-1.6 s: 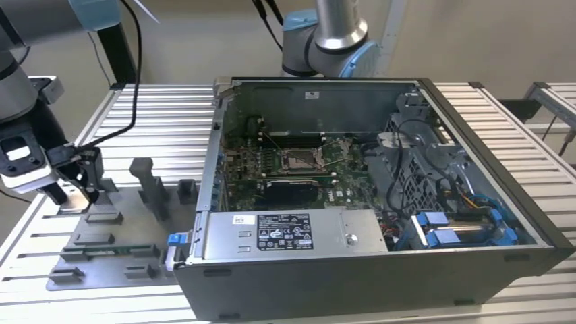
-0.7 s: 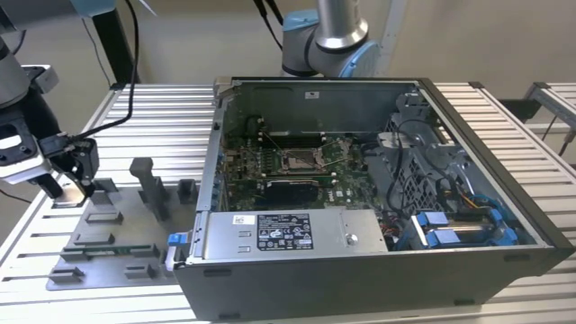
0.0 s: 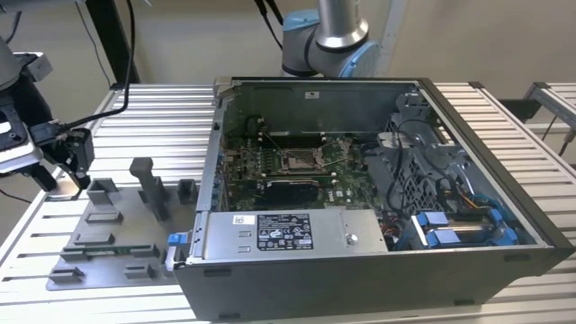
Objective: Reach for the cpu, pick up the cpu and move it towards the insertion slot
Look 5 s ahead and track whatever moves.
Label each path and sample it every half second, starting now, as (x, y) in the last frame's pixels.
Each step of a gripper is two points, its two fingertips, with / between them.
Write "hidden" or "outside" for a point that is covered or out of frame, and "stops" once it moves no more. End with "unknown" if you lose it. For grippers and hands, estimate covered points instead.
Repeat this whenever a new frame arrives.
silver CPU chip: (65, 188) (62, 185) (59, 182) (57, 179) (54, 175) (52, 172) (49, 168) (46, 165) (42, 161) (39, 157) (35, 153)
gripper: (68, 186)/(68, 186) (65, 183)/(65, 183) (63, 180)/(63, 180) (61, 177)/(61, 177) (58, 173)/(58, 173) (56, 170)/(56, 170) (53, 166)/(53, 166) (51, 163)/(51, 163) (48, 159)/(48, 159) (46, 155)/(46, 155) (42, 151)/(42, 151)

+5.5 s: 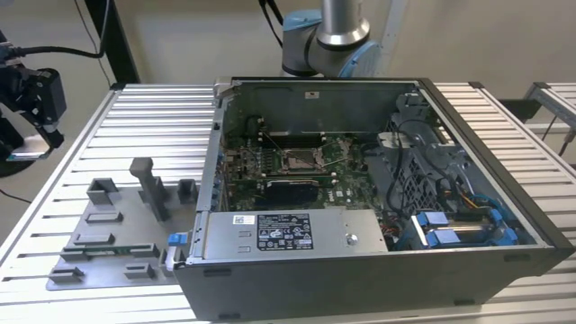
silver CPU chip: (31, 148) (28, 144) (26, 142) (26, 142) (26, 142) (30, 142) (35, 141) (40, 141) (52, 141) (63, 140) (73, 140)
gripper: (38, 145)/(38, 145) (35, 140)/(35, 140) (34, 139)/(34, 139) (34, 139)/(34, 139) (34, 139)/(34, 139) (36, 139)/(36, 139) (43, 139)/(43, 139) (51, 139)/(51, 139) (60, 138)/(60, 138) (69, 138)/(69, 138) (80, 138)/(80, 138)

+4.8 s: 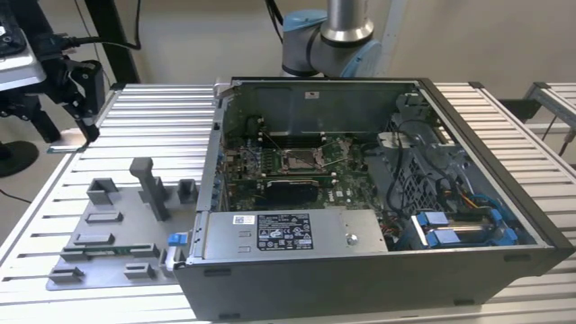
silver CPU chip: (69, 140) (79, 140) (93, 140) (106, 139) (118, 139) (131, 138) (144, 138) (156, 138) (168, 137) (180, 137) (192, 136)
gripper: (75, 138)/(75, 138) (87, 138)/(87, 138) (99, 138)/(99, 138) (111, 138)/(111, 138) (124, 138)/(124, 138) (136, 138)/(136, 138) (149, 137)/(149, 137) (161, 137)/(161, 137) (173, 137)/(173, 137) (187, 137)/(187, 137) (199, 137)/(199, 137)

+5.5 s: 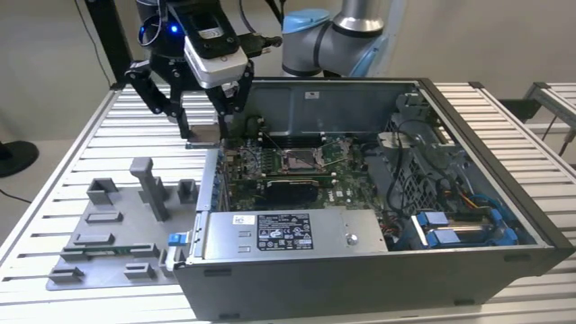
silver CPU chip: (204, 136) (217, 135) (229, 135) (238, 135) (247, 134) (256, 134) (263, 134) (269, 134) (275, 134) (280, 134) (285, 134)
gripper: (211, 137)/(211, 137) (222, 136)/(222, 136) (233, 136)/(233, 136) (243, 136)/(243, 136) (253, 136)/(253, 136) (260, 136)/(260, 136) (267, 136)/(267, 136) (274, 136)/(274, 136) (277, 136)/(277, 136) (281, 135)/(281, 135) (290, 135)/(290, 135)

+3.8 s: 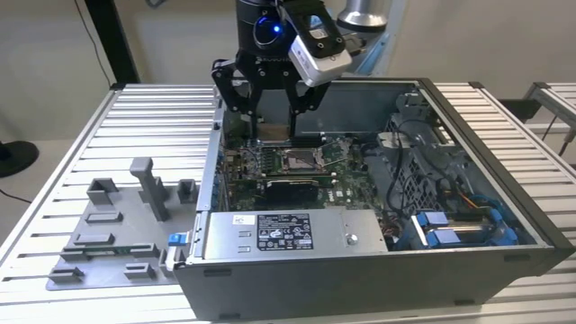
silver CPU chip: (273, 134) (278, 134) (283, 134) (288, 133) (293, 133) (295, 132) (296, 131) (296, 129) (296, 127) (296, 124) (297, 121)
gripper: (276, 136)/(276, 136) (279, 135)/(279, 135) (286, 135)/(286, 135) (294, 135)/(294, 135) (298, 135)/(298, 135) (298, 135)/(298, 135) (298, 134)/(298, 134) (298, 132)/(298, 132) (298, 129)/(298, 129) (299, 126)/(299, 126) (299, 123)/(299, 123)

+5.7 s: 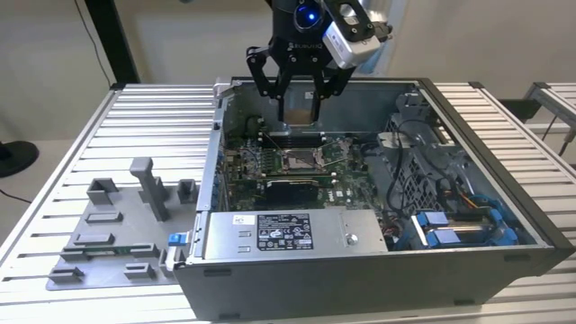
silver CPU chip: (298, 118) (299, 116) (300, 114) (300, 113) (300, 112) (300, 112) (300, 110) (301, 107) (301, 103) (302, 99) (304, 96)
gripper: (300, 120)/(300, 120) (300, 118)/(300, 118) (301, 116)/(301, 116) (302, 115)/(302, 115) (302, 114)/(302, 114) (302, 114)/(302, 114) (302, 112)/(302, 112) (302, 108)/(302, 108) (302, 103)/(302, 103) (304, 100)/(304, 100) (306, 97)/(306, 97)

